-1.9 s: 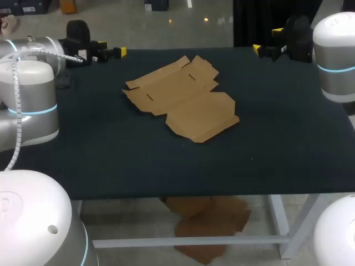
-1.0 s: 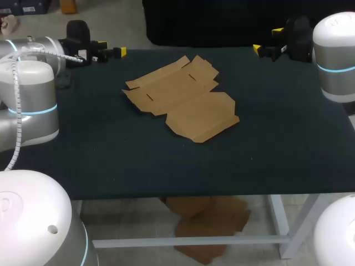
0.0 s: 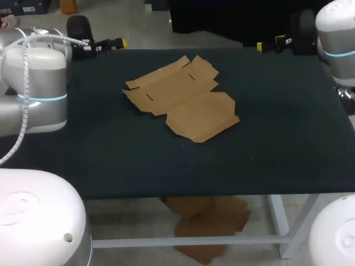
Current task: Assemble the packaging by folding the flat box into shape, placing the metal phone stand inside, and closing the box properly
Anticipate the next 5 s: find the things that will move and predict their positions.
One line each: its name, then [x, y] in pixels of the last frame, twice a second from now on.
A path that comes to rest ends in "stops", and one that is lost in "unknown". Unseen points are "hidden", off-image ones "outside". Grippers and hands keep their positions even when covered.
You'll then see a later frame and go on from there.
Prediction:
robot's left gripper: [113, 47] [110, 61] [108, 63] [113, 64] [115, 75] [115, 81] [118, 81] [123, 93] [128, 98] [131, 100] [133, 101]
robot's right gripper: [271, 43] [276, 60] [277, 67] [275, 70] [276, 83] [276, 89] [273, 91] [267, 94] [265, 94] stops

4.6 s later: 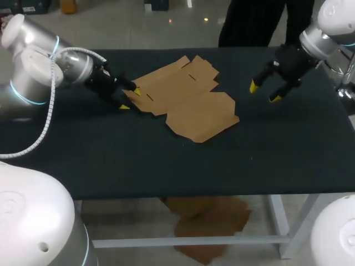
flat brown cardboard box: [184, 100] [183, 105] [182, 111] [181, 116] [178, 124] [174, 132] [173, 135] [173, 135] [173, 135] [171, 134] [167, 133]
robot's left gripper: [131, 99] [134, 101] [130, 100] [133, 97] [134, 94] [142, 94] [133, 89] [128, 90] [130, 93] [133, 100] [135, 104]
robot's right gripper: [264, 95] [265, 95] [264, 96] [262, 95] [260, 94] [258, 95] [257, 96] [260, 95] [261, 98] stops

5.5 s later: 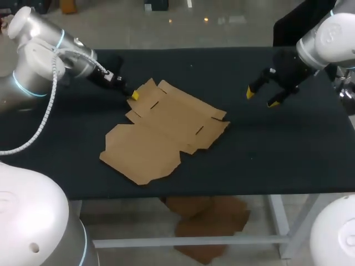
flat brown cardboard box: [163, 132] [159, 126] [157, 125] [155, 125] [154, 125] [154, 125] [154, 125] [154, 125] [155, 123] [156, 120] [154, 117]
robot's left gripper: [134, 95] [149, 85] [161, 86] [152, 82] [146, 87] [145, 89] [150, 90] [156, 90] [160, 86] [176, 81] [182, 85]

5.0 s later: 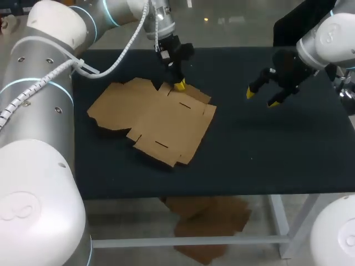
robot's left gripper: [182, 85] [175, 83] [161, 73] [150, 77] [141, 80] [137, 83] [129, 88] [125, 93] [123, 98] [116, 101] [113, 104]
robot's right gripper: [262, 99] [262, 99] [262, 99] [262, 99] [260, 98] [248, 90] [230, 86] [214, 89] [206, 92] [202, 94] [206, 96]

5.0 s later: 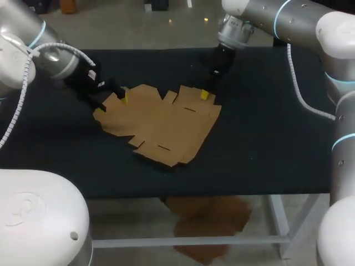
flat brown cardboard box: [159, 122] [170, 112] [176, 113] [176, 113] [176, 113] [176, 113] [177, 114] [180, 111] [184, 108] [183, 108] [183, 111]
robot's right gripper: [206, 96] [222, 93] [228, 99] [227, 97] [220, 91] [215, 92] [214, 97] [219, 95] [224, 93] [225, 98] [226, 104]

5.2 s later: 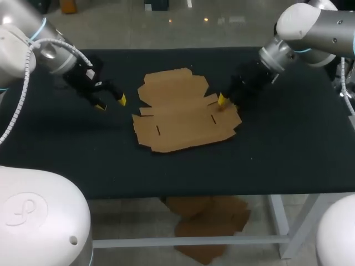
flat brown cardboard box: [184, 112] [184, 112] [184, 112] [184, 111] [184, 111] [182, 118] [180, 120] [181, 122] [182, 124] stops
robot's right gripper: [227, 105] [232, 104] [228, 105] [228, 106] [229, 108] [227, 116] [227, 122] [229, 124] [231, 124] [230, 125] [236, 118]

